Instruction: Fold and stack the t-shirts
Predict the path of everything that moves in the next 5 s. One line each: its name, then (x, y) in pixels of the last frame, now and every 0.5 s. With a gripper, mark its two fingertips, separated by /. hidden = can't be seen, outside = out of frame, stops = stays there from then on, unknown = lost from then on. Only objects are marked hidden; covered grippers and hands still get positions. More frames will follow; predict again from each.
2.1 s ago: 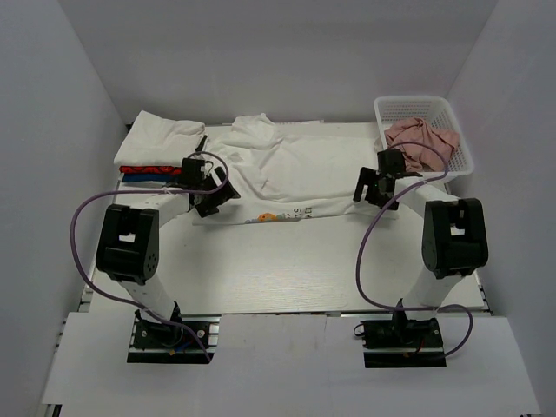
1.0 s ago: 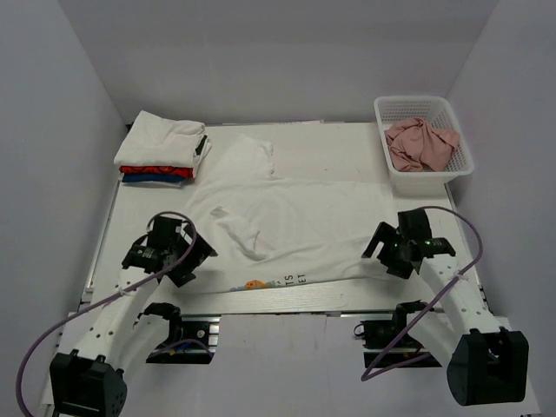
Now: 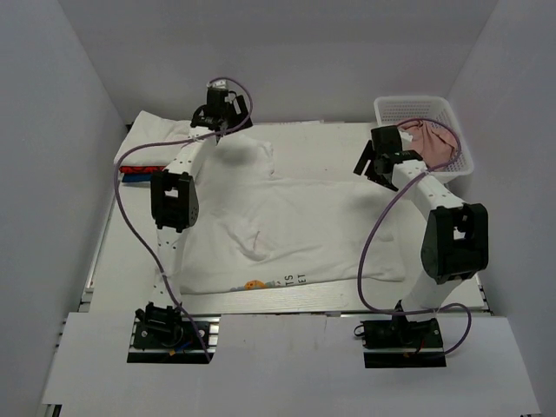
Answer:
white t-shirt with colorful cartoon print: (284, 226) (284, 226) (284, 226) (284, 226) (284, 226) (284, 226) (284, 230) (285, 239) (286, 245) stops
robot's left gripper: (228, 129)/(250, 122) (232, 135)/(252, 130) (242, 139)/(250, 138) (240, 141)/(240, 141) (237, 146)/(237, 146) (240, 143)/(240, 143) (228, 146)/(228, 146) (219, 183)/(219, 183) (213, 224)/(213, 224) (219, 282)/(239, 270) (212, 245)/(235, 235)
robot's right gripper: (363, 173)/(387, 184) (362, 175)/(387, 185) (363, 180)/(388, 190) (362, 183)/(385, 193) (358, 177)/(377, 189) (365, 185)/(366, 186) (363, 185)/(363, 185) (368, 187)/(368, 187) (371, 196)/(371, 196) (371, 218)/(384, 224) (349, 194)/(374, 202)

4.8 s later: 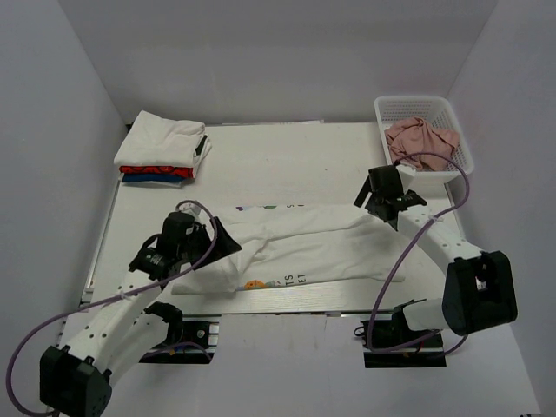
white t-shirt with colorful cartoon print: (286, 246) (286, 246) (286, 246) (286, 246) (286, 246) (286, 246) (286, 246) (286, 247) (287, 243) (290, 233) (299, 218)
robot's left gripper: (218, 257)/(240, 247) (222, 234)/(245, 226) (259, 255)/(277, 253) (227, 239)/(253, 235) (223, 248)/(235, 247) (242, 249)/(242, 249) (272, 269)/(290, 269) (262, 254)/(291, 256) (225, 253)/(252, 243) (237, 223)/(260, 212) (291, 153)/(310, 145)
robot's right gripper: (364, 202)/(389, 213) (337, 198)/(361, 203) (374, 212)/(397, 224) (367, 192)/(392, 202) (372, 196)/(398, 206) (373, 199)/(399, 209) (371, 204)/(396, 214) (363, 201)/(387, 211) (337, 201)/(361, 206) (338, 218)/(362, 226) (305, 263)/(328, 264)

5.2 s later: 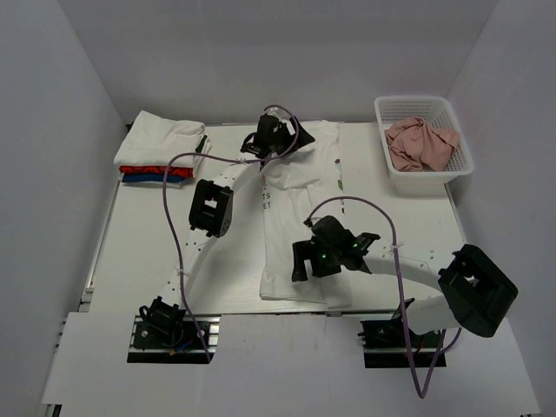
white t-shirt with colorful cartoon print: (301, 213) (301, 213) (301, 213) (301, 213) (301, 213) (301, 213) (301, 202) (301, 180) (301, 174) stops
robot's left gripper: (297, 150)/(313, 142) (284, 144)/(302, 136) (265, 169)/(288, 169) (263, 278)/(287, 280) (258, 296)/(276, 296) (273, 296)/(273, 296) (281, 255)/(281, 255) (276, 190)/(276, 190) (275, 166)/(275, 166) (253, 175)/(277, 170) (250, 208)/(274, 203)
robot's right gripper: (292, 278)/(315, 273) (287, 252)/(309, 242) (301, 252)/(326, 247) (324, 283)/(349, 282) (323, 295)/(347, 295) (338, 301)/(338, 301) (337, 261)/(337, 261) (337, 200)/(337, 200) (335, 176)/(335, 176) (316, 168)/(339, 173) (297, 179)/(319, 181)

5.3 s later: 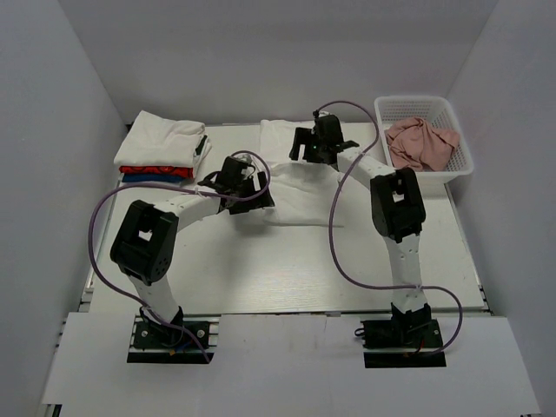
white t-shirt with colorful cartoon print: (301, 174) (301, 174) (301, 174) (299, 175) (298, 180) (296, 185) (295, 190) (292, 186) stops
robot's left gripper: (250, 209)/(273, 204) (255, 218)/(271, 214) (270, 221)/(270, 221) (271, 222)/(271, 222) (276, 246)/(276, 246) (278, 234)/(278, 234) (262, 176)/(262, 176) (256, 152)/(256, 152) (246, 158)/(268, 151) (268, 168)/(289, 164) (265, 188)/(285, 183)
robot's right gripper: (291, 155)/(312, 157) (316, 167)/(340, 171) (332, 206)/(355, 213) (338, 220)/(339, 220) (346, 234)/(346, 234) (348, 219)/(348, 219) (337, 168)/(337, 168) (328, 150)/(328, 150) (312, 150)/(331, 159) (306, 168)/(324, 173) (304, 194)/(321, 200)

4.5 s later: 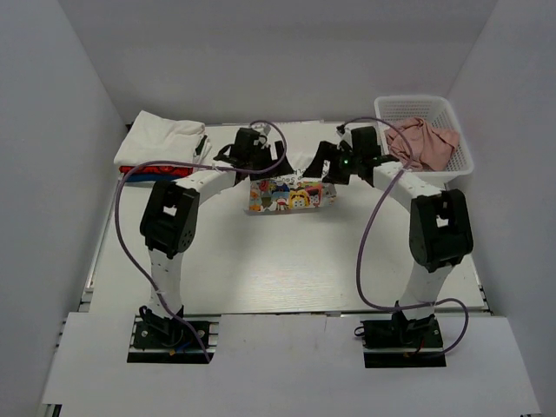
white t-shirt with colorful cartoon print: (291, 183) (288, 187) (288, 187) (289, 187) (280, 184) (236, 167) (193, 150) (182, 143) (168, 140) (159, 138) (159, 139)
robot's left gripper: (270, 175)/(291, 171) (263, 188)/(284, 184) (240, 189)/(264, 184) (245, 189)/(264, 187) (250, 187)/(250, 187) (224, 151)/(224, 151) (176, 118)/(176, 118) (153, 110)/(153, 110) (125, 122)/(125, 122) (109, 134)/(134, 130) (123, 142)/(149, 129)
robot's right gripper: (304, 174)/(322, 180) (304, 194)/(321, 200) (314, 188)/(334, 190) (328, 200)/(351, 200) (340, 205)/(365, 206) (348, 205)/(374, 207) (349, 204)/(375, 207) (350, 205)/(377, 207) (349, 202)/(376, 204) (347, 199)/(373, 202) (347, 197)/(373, 199)

